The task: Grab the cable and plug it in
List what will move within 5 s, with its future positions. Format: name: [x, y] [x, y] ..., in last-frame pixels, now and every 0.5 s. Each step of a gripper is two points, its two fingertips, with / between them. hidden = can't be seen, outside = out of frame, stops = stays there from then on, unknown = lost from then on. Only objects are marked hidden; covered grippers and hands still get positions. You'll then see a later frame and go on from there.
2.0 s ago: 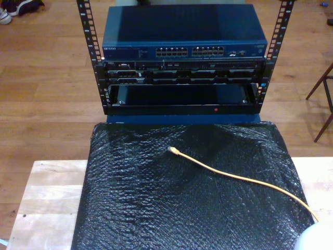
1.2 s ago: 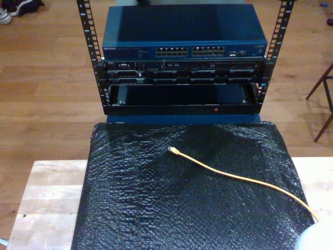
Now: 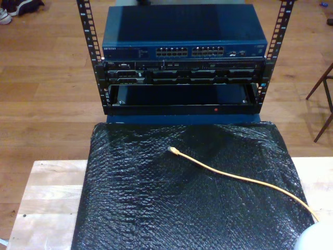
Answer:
robot's left gripper: outside outside outside outside outside outside [44, 238]/outside [61, 229]/outside [72, 222]/outside [82, 210]/[71, 243] [77, 193]/[67, 225]
robot's right gripper: outside outside outside outside outside outside outside outside outside [332, 147]/outside [281, 141]/[289, 113]

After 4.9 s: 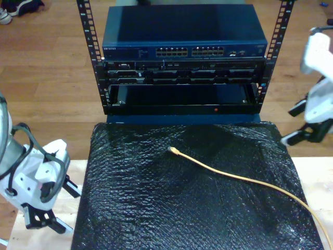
robot's right gripper: [293, 142]/[299, 114] [267, 147]/[280, 121] [250, 149]/[265, 121] [223, 146]/[235, 120] [198, 157]/[210, 134] [188, 159]/[200, 137] [177, 165]/[188, 144] [176, 161]/[185, 147] [176, 160]/[184, 147] [179, 158]/[184, 149] [179, 155]/[183, 147]

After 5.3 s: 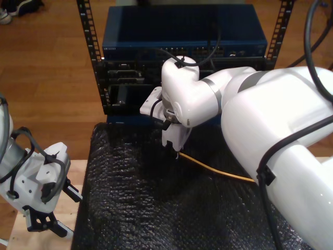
yellow ethernet cable: [261, 183] [262, 182] [262, 181] [262, 178] [263, 175] [262, 177] [263, 183] [268, 188] [272, 193] [271, 193] [268, 188]
robot's left gripper: [79, 201]/[69, 232] [79, 201]/[69, 232] [79, 201]/[69, 232] [79, 201]/[69, 232] [79, 201]/[69, 233] [80, 199]/[71, 231] [99, 177]/[93, 208] [145, 162]/[140, 193] [173, 144]/[170, 174] [188, 141]/[184, 172] [189, 144]/[185, 170]
robot's right gripper: [180, 155]/[184, 148] [181, 153]/[184, 148] [182, 154]/[185, 149] [187, 151]/[188, 147] [189, 142]/[190, 139] [182, 154]/[182, 150] [187, 157]/[187, 153] [202, 159]/[202, 154] [216, 167]/[216, 163] [214, 163]/[213, 159] [209, 153]/[209, 149]

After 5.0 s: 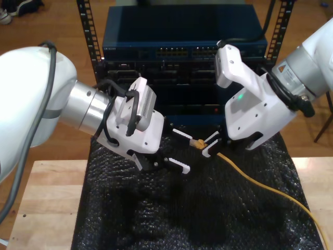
yellow ethernet cable: [268, 188] [268, 188] [267, 187] [267, 187] [267, 187] [267, 187] [267, 185] [265, 178] [264, 180] [261, 179] [261, 174]
robot's left gripper: [189, 144]/[185, 170] [191, 137]/[187, 163] [194, 139]/[192, 158] [192, 139]/[191, 152] [193, 141]/[192, 151] [193, 145]/[193, 149] [193, 147]/[193, 150] [186, 134]/[186, 137] [185, 141]/[185, 144] [179, 139]/[179, 141] [175, 132]/[174, 134]
robot's right gripper: [209, 153]/[209, 149] [206, 155]/[206, 150] [206, 152]/[206, 148] [207, 152]/[207, 147] [207, 152]/[207, 148] [207, 152]/[207, 148] [208, 157]/[208, 143] [217, 161]/[216, 132] [223, 151]/[221, 117] [235, 140]/[227, 95] [226, 141]/[215, 93]

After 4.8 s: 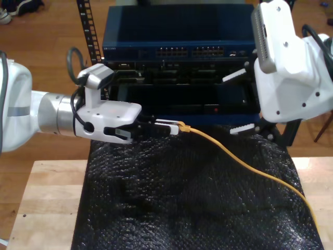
yellow ethernet cable: [261, 173] [260, 174] [258, 174] [257, 174] [257, 172] [257, 167] [254, 172] [253, 171] [253, 171] [253, 170] [254, 166]
robot's left gripper: [176, 131]/[175, 133] [176, 131]/[175, 132] [168, 131]/[166, 132] [165, 131]/[163, 132] [165, 134]/[162, 135] [164, 134]/[161, 135] [161, 128]/[158, 129] [160, 128]/[156, 129] stops
robot's right gripper: [238, 131]/[230, 83] [206, 145]/[197, 96] [199, 145]/[189, 99] [195, 137]/[187, 96] [185, 141]/[177, 104] [182, 133]/[177, 107] [174, 136]/[169, 110] [170, 133]/[166, 109] [169, 130]/[166, 109] [169, 128]/[166, 111] [168, 127]/[166, 112]

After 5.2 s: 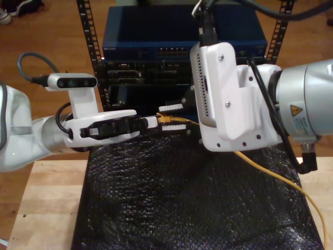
yellow ethernet cable: [254, 165] [256, 160] [256, 160] [265, 155] [280, 146] [296, 138] [302, 136] [306, 137] [309, 138] [307, 142] [306, 146]
robot's left gripper: [158, 127]/[154, 128] [158, 128]/[154, 128] [161, 127]/[149, 129] [165, 123]/[136, 129] [162, 113]/[142, 121] [155, 111]/[145, 127] [134, 134]/[129, 154] [90, 156]/[79, 184] [12, 180]/outside outside outside
robot's right gripper: [168, 126]/[166, 113] [167, 125]/[166, 118] [167, 125]/[166, 118] [165, 123]/[165, 116] [195, 95]/[195, 90] [238, 95]/[239, 91] [276, 122]/[277, 118] [281, 127]/[281, 123] [279, 133]/[280, 129] [277, 141]/[278, 137] [277, 142]/[278, 139]

